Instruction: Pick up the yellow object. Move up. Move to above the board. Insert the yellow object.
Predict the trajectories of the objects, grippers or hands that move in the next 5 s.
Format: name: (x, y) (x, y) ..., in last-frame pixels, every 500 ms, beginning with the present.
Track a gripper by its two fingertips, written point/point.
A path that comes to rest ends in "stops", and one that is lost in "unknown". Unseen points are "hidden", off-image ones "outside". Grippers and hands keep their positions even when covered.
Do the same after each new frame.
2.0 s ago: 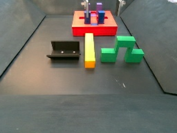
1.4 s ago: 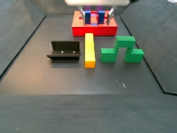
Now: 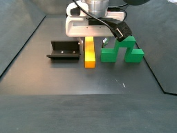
yellow bar: (90, 50) (90, 50) (90, 50) (90, 50) (94, 50) (97, 50) (97, 50) (97, 51) (97, 42) (99, 17) hidden
gripper: (83, 49)/(101, 49) (83, 49)/(102, 49) (85, 51)/(103, 51) (85, 51)/(103, 51) (85, 51)/(103, 51) (91, 50)/(100, 50) (92, 51)/(100, 51) (91, 51)/(100, 51) (91, 43)/(100, 43) (92, 16)/(102, 16) outside

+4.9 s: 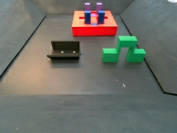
yellow bar: hidden hidden hidden hidden hidden (90, 0) (92, 2) (93, 4) (94, 5) (95, 7) (94, 10)
gripper: outside outside outside outside outside outside (87, 2)/(94, 3) (89, 3)/(95, 3) (90, 6)/(97, 6) (90, 8)/(97, 8) (90, 11)/(96, 11)

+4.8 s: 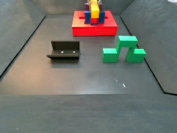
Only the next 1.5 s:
yellow bar: (95, 9) (94, 11) (94, 14) (94, 16)
gripper: (90, 9)/(97, 9) (90, 14)/(96, 13) (90, 17)/(96, 17) (90, 18)/(96, 17)

